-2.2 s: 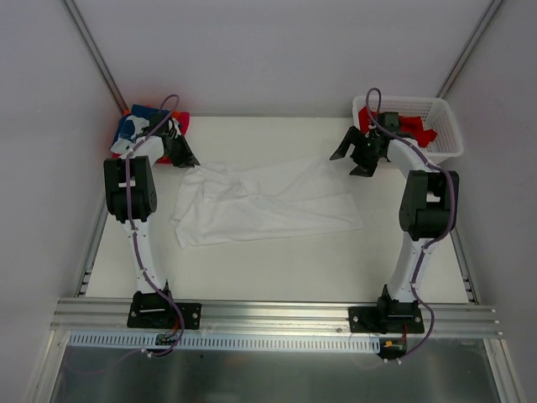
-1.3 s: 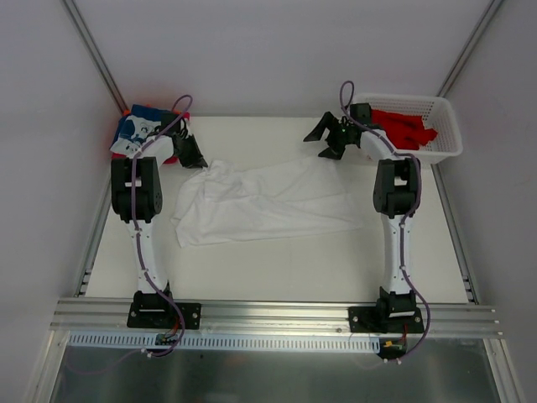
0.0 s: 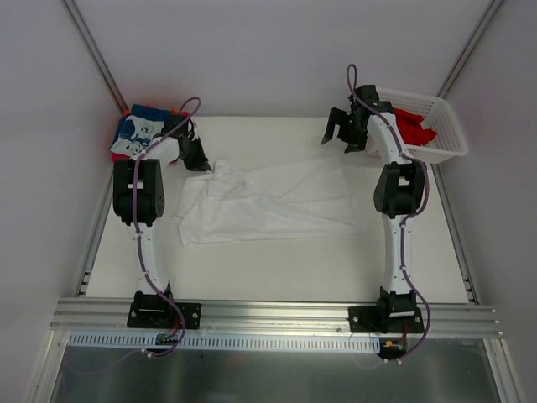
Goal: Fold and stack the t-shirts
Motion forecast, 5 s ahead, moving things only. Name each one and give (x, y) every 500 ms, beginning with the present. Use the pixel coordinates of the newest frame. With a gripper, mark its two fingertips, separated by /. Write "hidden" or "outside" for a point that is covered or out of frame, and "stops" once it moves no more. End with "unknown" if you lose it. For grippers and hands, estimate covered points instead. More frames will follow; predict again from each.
white t-shirt: (267, 203) (267, 203) (267, 203) (267, 203) (269, 203) (273, 204) (274, 205) (274, 208) (274, 214) (276, 220) (279, 224)
robot's left gripper: (210, 169)/(211, 169) (210, 171)/(211, 171) (212, 171)/(213, 170) (211, 172)/(212, 172) (209, 173)/(210, 173) (211, 166)/(212, 166) (210, 163)/(211, 163) (210, 176)/(211, 176) (208, 187)/(209, 187) (204, 199)/(205, 199) (205, 212)/(206, 212)
robot's right gripper: (326, 144)/(348, 152) (324, 158)/(346, 165) (327, 159)/(340, 163) (333, 161)/(333, 161) (334, 162)/(334, 162) (344, 164)/(344, 164) (348, 171)/(348, 171) (351, 176)/(351, 176) (357, 189)/(357, 189) (360, 207)/(360, 207) (361, 216)/(361, 216)

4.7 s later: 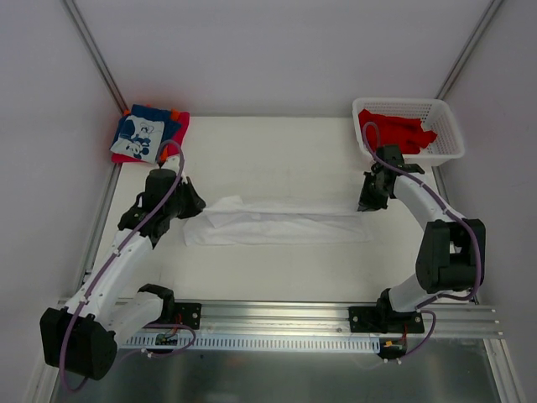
robot's left gripper: (203, 203)/(204, 202) (205, 219)/(206, 219) (209, 237)/(210, 237) (203, 249)/(222, 243) (204, 236)/(230, 232) (192, 230)/(220, 223) (190, 238)/(216, 228) (185, 234)/(209, 224) (178, 226)/(201, 214) (187, 221)/(209, 209) (191, 220)/(209, 210)
robot's right gripper: (360, 209)/(360, 209) (361, 221)/(361, 221) (361, 226)/(361, 226) (350, 226)/(377, 236) (358, 214)/(387, 225) (340, 207)/(367, 215) (334, 218)/(361, 224) (344, 224)/(373, 230) (352, 229)/(381, 235) stops

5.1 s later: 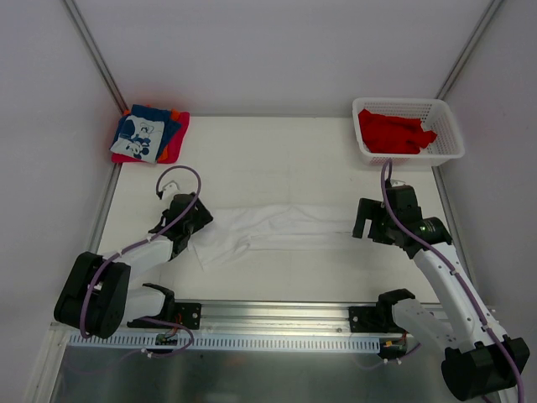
robot's left gripper: (193, 220)/(207, 211) (198, 218)/(198, 217) (189, 221)/(200, 214) (190, 215)/(196, 211) (193, 216)/(193, 216) (191, 212)/(191, 211) (186, 205)/(187, 204) (175, 206)/(197, 191) (171, 189)/(194, 173) (193, 218)/(196, 215) (196, 220)/(197, 218)
robot's right gripper: (355, 231)/(386, 236) (356, 231)/(386, 236) (355, 231)/(386, 237) (355, 231)/(386, 236) (356, 231)/(386, 236) (356, 231)/(386, 236) (356, 232)/(386, 237) (355, 232)/(386, 238) (342, 223)/(370, 228) (335, 209)/(342, 210) (341, 228)/(341, 228)

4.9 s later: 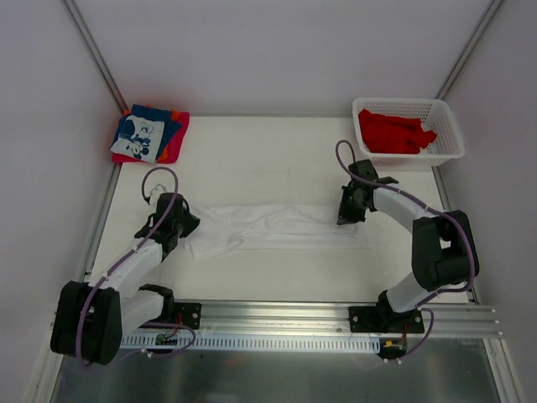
white t-shirt: (274, 228) (276, 228) (277, 228) (277, 224) (277, 219) (277, 215) (277, 215) (278, 215) (283, 216) (284, 209) (286, 201)
robot's left gripper: (195, 220)/(197, 219) (197, 220)/(198, 219) (201, 220)/(201, 220) (205, 200)/(205, 200) (214, 181)/(215, 181) (228, 153)/(228, 153) (200, 149)/(208, 143) (213, 191)/(214, 190) (219, 189)/(219, 189) (226, 173)/(226, 172) (244, 148)/(244, 148)
robot's right gripper: (339, 222)/(339, 222) (346, 229)/(346, 229) (347, 235)/(347, 235) (343, 242)/(343, 242) (339, 258)/(339, 258) (346, 266)/(346, 266) (341, 271)/(347, 272) (348, 273)/(354, 274) (355, 270)/(361, 271) (364, 264)/(371, 265) (365, 261)/(374, 263)

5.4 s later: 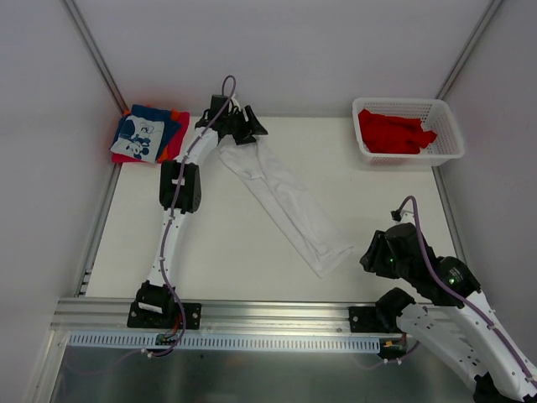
white t-shirt: (284, 201) (287, 219) (287, 219) (287, 219) (287, 219) (288, 219) (291, 219) (291, 219) (290, 226) (284, 231) (279, 233)
robot's left gripper: (256, 139)/(267, 132) (254, 122)/(275, 119) (262, 200)/(284, 199) (292, 267)/(315, 271) (312, 280)/(336, 282) (319, 276)/(343, 273) (335, 274)/(345, 273) (341, 275)/(342, 275) (331, 285)/(332, 285) (293, 300)/(293, 300) (288, 300)/(288, 300)
robot's right gripper: (362, 260)/(374, 262) (354, 264)/(365, 267) (354, 257)/(367, 260) (353, 233)/(367, 236) (358, 231)/(371, 234) (360, 231)/(373, 234) (361, 231)/(374, 234) (362, 233)/(375, 235) (359, 232)/(372, 234) (341, 222)/(352, 224) (281, 200)/(281, 200)

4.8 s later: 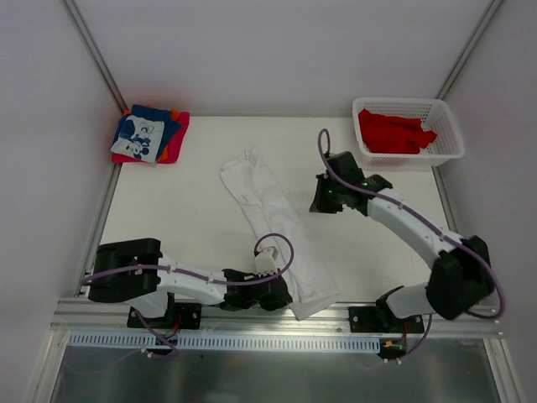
white t-shirt: (279, 233) (279, 233) (277, 233) (272, 230) (269, 230) (269, 231) stops
robot's left gripper: (288, 301)/(289, 300) (287, 300)/(288, 300) (281, 300)/(281, 300) (264, 299)/(264, 299) (254, 299)/(255, 299) (246, 299)/(247, 299) (247, 299)/(247, 299) (237, 286)/(254, 288) (229, 240)/(249, 242) (273, 185)/(275, 186) (269, 170)/(270, 170)
robot's right gripper: (311, 209)/(311, 209) (265, 197)/(265, 197) (266, 195)/(266, 195) (277, 179)/(277, 179) (267, 171)/(267, 171) (289, 161)/(289, 161) (299, 140)/(314, 152) (305, 138)/(328, 148) (311, 181)/(338, 186) (315, 228)/(342, 231) (336, 241)/(362, 246)

